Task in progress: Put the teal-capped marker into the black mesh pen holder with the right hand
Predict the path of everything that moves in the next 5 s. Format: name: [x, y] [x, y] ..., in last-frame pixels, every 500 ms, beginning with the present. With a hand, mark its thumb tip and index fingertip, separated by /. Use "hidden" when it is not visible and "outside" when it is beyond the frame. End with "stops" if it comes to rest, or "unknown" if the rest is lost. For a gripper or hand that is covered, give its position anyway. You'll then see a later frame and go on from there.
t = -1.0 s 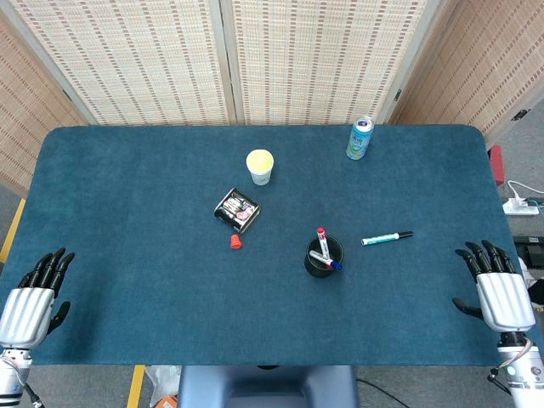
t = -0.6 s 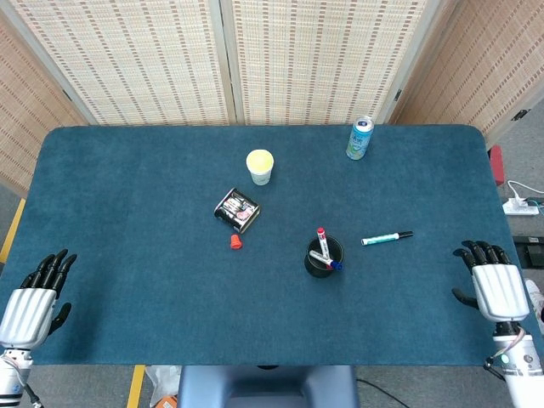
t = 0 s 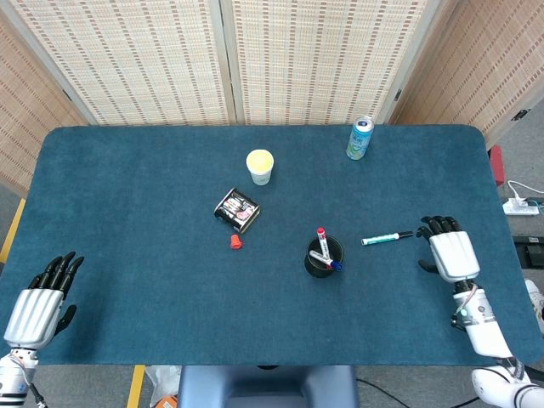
teal and white marker: [388, 238] [388, 238] [388, 238] [388, 238] [386, 235] [384, 234] [385, 239] [378, 237] [365, 231] [349, 226] [346, 231]
right robot hand: [420, 261]/[417, 234] [394, 257]/[391, 231] [381, 256]/[378, 233] [372, 249]/[370, 230] [368, 243]/[366, 230] [366, 243]/[363, 231] [366, 247]/[365, 233] [364, 243]/[365, 231] [358, 237]/[362, 226] [347, 234]/[352, 223] [343, 241]/[349, 229]

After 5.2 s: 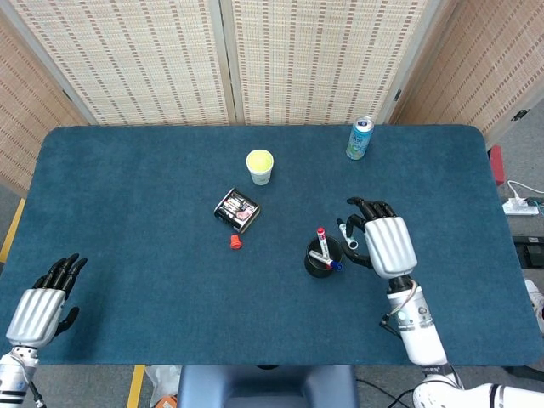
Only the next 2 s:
teal and white marker: [347, 234] [336, 248] [330, 252] stops
right robot hand: [343, 244]/[349, 233] [332, 257]/[338, 245] [326, 261]/[333, 247] [331, 262]/[335, 238] [329, 265]/[330, 221]

